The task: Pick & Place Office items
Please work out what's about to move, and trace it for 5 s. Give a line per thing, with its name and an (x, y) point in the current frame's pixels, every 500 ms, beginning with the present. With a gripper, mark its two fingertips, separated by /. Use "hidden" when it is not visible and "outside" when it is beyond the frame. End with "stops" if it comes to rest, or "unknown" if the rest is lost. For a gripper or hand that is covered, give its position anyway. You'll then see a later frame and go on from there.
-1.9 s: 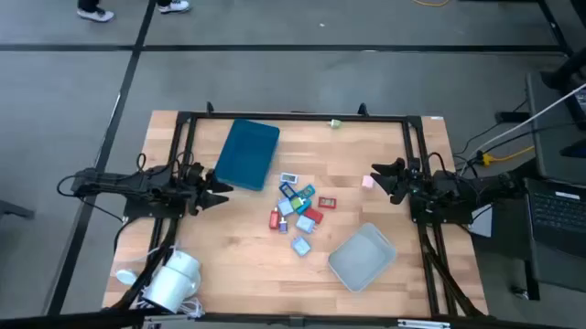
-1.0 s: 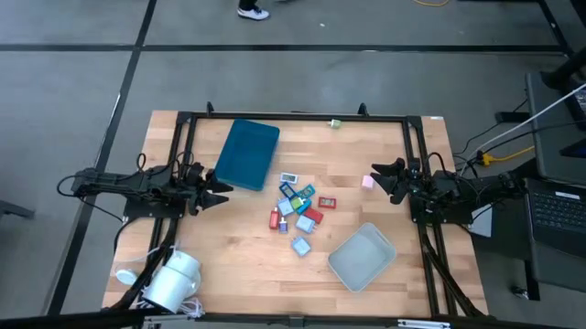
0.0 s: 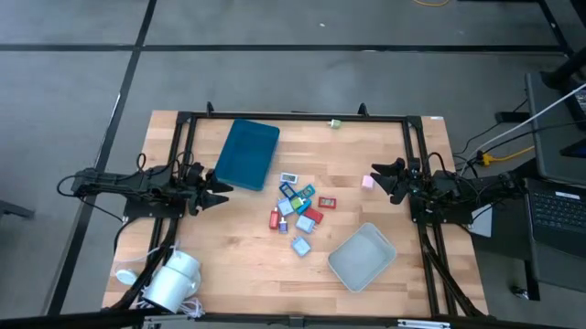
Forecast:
robot's left gripper: (234, 190)/(229, 199) (234, 190)/(230, 199) (234, 182)/(231, 191) (228, 160)/(229, 165) (228, 162)/(226, 166) (210, 130)/(206, 134) (257, 133)/(264, 145) (284, 141)/(287, 156) (290, 158)/(290, 174) (285, 177)/(281, 193) (285, 172)/(282, 188)
robot's right gripper: (370, 174)/(372, 166) (373, 167)/(375, 160) (379, 156)/(380, 154) (382, 151)/(380, 154) (382, 151)/(380, 154) (414, 127)/(406, 127) (406, 104)/(419, 100) (410, 100)/(427, 96) (404, 104)/(419, 98) (401, 105)/(415, 99) (399, 107)/(412, 100)

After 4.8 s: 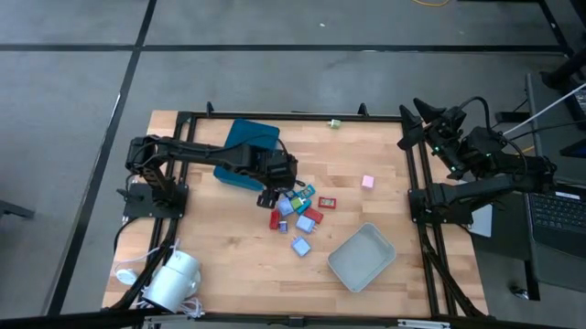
red mini cassette with label: (327, 203) (327, 203) (327, 203) (327, 203) (327, 203) (327, 203) (327, 203) (327, 201) (323, 192) (317, 195) (327, 230)
robot's left gripper: (285, 176)/(281, 192) (287, 161)/(287, 178) (270, 117)/(280, 130) (247, 91)/(258, 103) (244, 92)/(254, 106) (245, 102)/(255, 115) (246, 102)/(256, 115) (247, 103)/(257, 116) (248, 104)/(257, 117) (249, 102)/(258, 115) (252, 106)/(260, 120)
robot's right gripper: (400, 106)/(413, 99) (362, 140)/(373, 129) (322, 186)/(327, 174) (324, 210)/(330, 197) (323, 207)/(329, 194) (327, 207)/(332, 195) (327, 210)/(332, 197) (328, 205)/(333, 194) (326, 199)/(331, 193) (305, 192)/(308, 187) (329, 255)/(330, 248)

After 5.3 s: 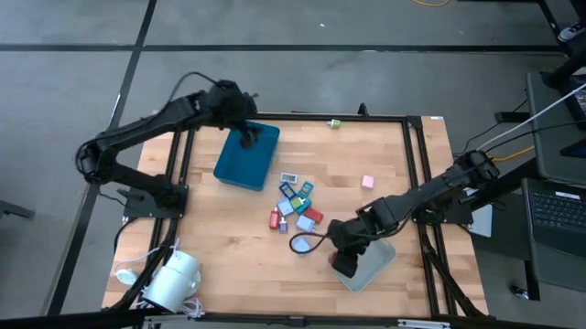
red mini cassette with label: (337, 260) hidden hidden hidden (359, 268) stops
green charger plug: (297, 202) (297, 202) hidden hidden (297, 203) (295, 200) (293, 195) (291, 191) (291, 191) hidden hidden
dark blue mini cassette: (287, 190) (287, 190) hidden hidden (287, 190) (283, 187) (280, 182) (276, 178) stops
robot's left gripper: (258, 115)/(265, 130) (287, 156)/(291, 172) (303, 185)/(305, 201) (305, 192)/(310, 206) (307, 190)/(311, 205) (303, 198)/(306, 211) (309, 200)/(311, 207) (309, 203)/(310, 204) (307, 202)/(308, 211) (301, 200)/(301, 215) (294, 207)/(294, 220)
robot's right gripper: (342, 265)/(345, 258) (357, 266)/(361, 260) (357, 268)/(365, 258) (351, 265)/(361, 254) stops

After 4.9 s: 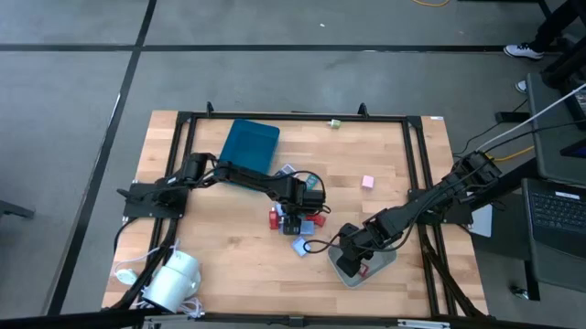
red mini cassette with label: (359, 268) (357, 266) (349, 258) stops
grey plastic bin: (362, 255) (362, 255) (354, 246) stops
teal mini cassette: hidden (302, 211) (304, 203) (316, 203) (328, 217) (338, 233) (348, 249) (353, 243) stops
light blue charger plug: (306, 228) (306, 228) (306, 228) (306, 228) (306, 228) (306, 228) (306, 228) (306, 228) (301, 227) (294, 227) (293, 227)
robot's left gripper: (294, 206)/(294, 221) (297, 210)/(297, 217) (301, 200)/(302, 206) (310, 197)/(310, 204) (334, 230)/(331, 236) (335, 244)/(333, 249) (347, 237)/(339, 250) (340, 215)/(333, 230) (325, 201)/(319, 216) (322, 212)/(316, 227) (322, 211)/(317, 224)
robot's right gripper: (347, 268)/(357, 257) (340, 260)/(350, 250) (320, 238)/(330, 230) (336, 197)/(346, 191) (358, 170)/(368, 165) stops

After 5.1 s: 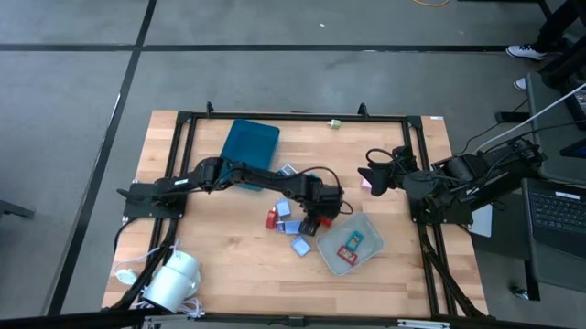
plain red mini cassette: (322, 219) (327, 213) (337, 233) (342, 249) (338, 257) (334, 260) stops
robot's left gripper: (321, 211)/(318, 222) (325, 210)/(324, 217) (338, 221)/(335, 226) (338, 252)/(334, 258) (343, 246)/(336, 258) (332, 195)/(331, 208) (313, 170)/(310, 183) (311, 165)/(308, 177) (314, 147)/(315, 156) (304, 149)/(312, 160) (309, 165)/(318, 176)

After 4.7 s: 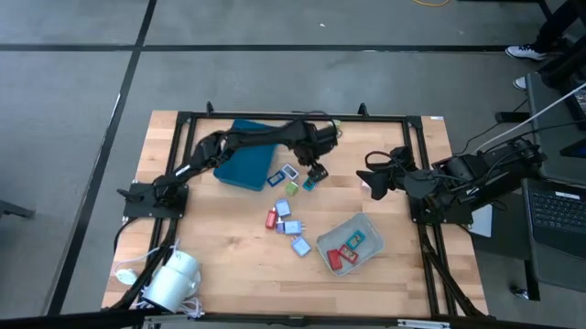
teal mini cassette: (310, 182) (310, 183) (310, 183) (317, 188) (340, 197) (355, 197) (359, 208) (358, 234) (354, 242) (351, 247) (352, 252)
robot's left gripper: (308, 161)/(316, 172) (309, 166)/(318, 177) (308, 178)/(317, 189) (314, 186)/(317, 191) (351, 198)/(352, 203) (364, 188)/(364, 193) (362, 208)/(361, 214) (363, 240)/(361, 245) (359, 238)/(358, 243) (355, 240)/(354, 244) (359, 226)/(357, 236)
robot's right gripper: (357, 172)/(367, 165) (357, 176)/(366, 169) (356, 177)/(365, 170) (357, 173)/(366, 166) (391, 143)/(396, 135) (398, 143)/(405, 136) (397, 161)/(400, 145) (403, 167)/(402, 152) (396, 187)/(391, 169) (387, 193)/(382, 177) (384, 197)/(379, 180)

